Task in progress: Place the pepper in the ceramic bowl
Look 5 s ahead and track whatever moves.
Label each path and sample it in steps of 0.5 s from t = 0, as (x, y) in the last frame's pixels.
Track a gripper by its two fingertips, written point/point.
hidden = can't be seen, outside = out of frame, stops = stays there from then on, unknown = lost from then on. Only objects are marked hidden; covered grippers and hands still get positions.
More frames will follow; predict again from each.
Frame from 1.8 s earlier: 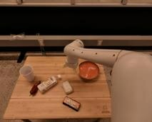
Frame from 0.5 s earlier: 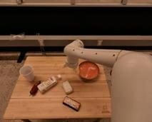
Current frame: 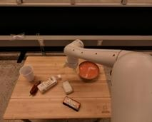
robot's right gripper: (76, 74)/(62, 69) (76, 74)/(62, 69) (76, 74)/(62, 69) (70, 75)/(55, 70) (57, 75)/(40, 74) (45, 79)/(27, 82) (40, 83)/(23, 87) (38, 85)/(20, 90) (37, 87)/(19, 93) (38, 87)/(20, 93) (38, 86)/(21, 92)

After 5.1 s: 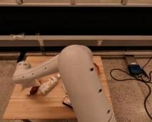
robot's right gripper: (38, 86)/(21, 92) (39, 86)/(22, 92) (40, 86)/(25, 92) (38, 85)/(33, 87) (38, 82)/(37, 83) (38, 82)/(37, 83) (37, 83)/(36, 83) (41, 87)/(33, 90) (47, 87)/(30, 93) (47, 88)/(30, 94) (44, 88)/(26, 95)

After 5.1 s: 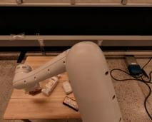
dark red pepper: (37, 90) (37, 90) (37, 90) (37, 90) (38, 91) (39, 92) (40, 92) (40, 93) (40, 91) (42, 83) (50, 71)
robot's right gripper: (44, 88)/(26, 95) (40, 89)/(22, 95) (37, 89)/(19, 96) (39, 89)/(22, 95) (42, 88)/(25, 93) (44, 88)/(28, 92) (45, 88)/(31, 92) (42, 89)/(36, 90) (39, 88)/(37, 88) (41, 78)/(40, 78) (49, 67)/(48, 67)

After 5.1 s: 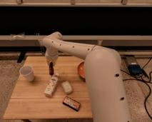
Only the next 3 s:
dark red pepper: (51, 69) (61, 61) (73, 57) (78, 57) (81, 60) (83, 62) (85, 64)
robot's right gripper: (52, 65)/(51, 65) (62, 58)/(61, 58) (74, 55)/(73, 55) (78, 56)/(77, 56) (81, 59)/(80, 58) (84, 60)/(83, 59) (84, 61)/(83, 61)

